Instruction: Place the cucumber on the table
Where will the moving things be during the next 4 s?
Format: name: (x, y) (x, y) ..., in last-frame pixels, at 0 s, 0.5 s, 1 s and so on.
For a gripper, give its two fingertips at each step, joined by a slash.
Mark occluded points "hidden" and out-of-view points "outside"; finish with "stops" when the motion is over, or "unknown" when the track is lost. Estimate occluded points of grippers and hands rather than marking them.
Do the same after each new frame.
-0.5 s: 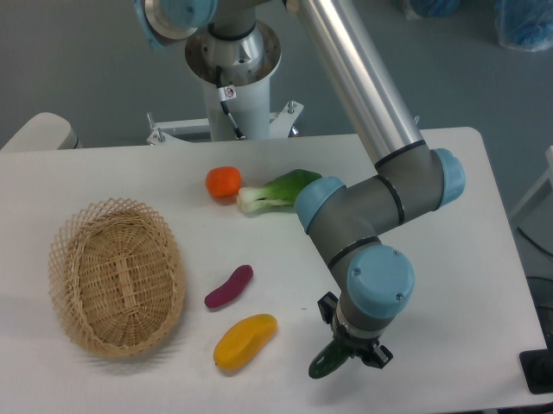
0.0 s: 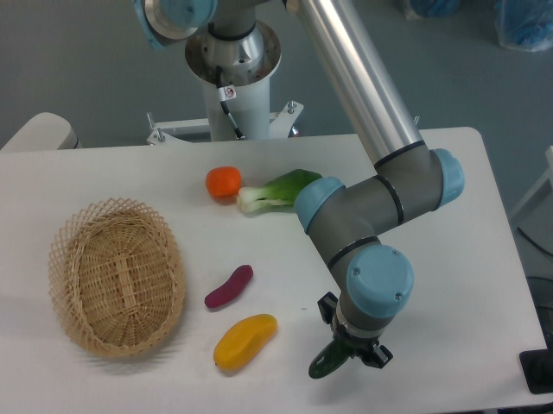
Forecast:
dark green cucumber: (341, 349) (332, 314) (323, 279) (311, 249) (288, 242) (284, 253) (285, 260) stops
gripper: (350, 347)/(343, 340) (355, 338)/(349, 331) (337, 287)/(333, 279) (311, 251)/(309, 243) (282, 246)/(280, 236) (289, 262)/(276, 222) (316, 283)/(299, 242) (352, 318)/(331, 273) (390, 343)/(359, 300)

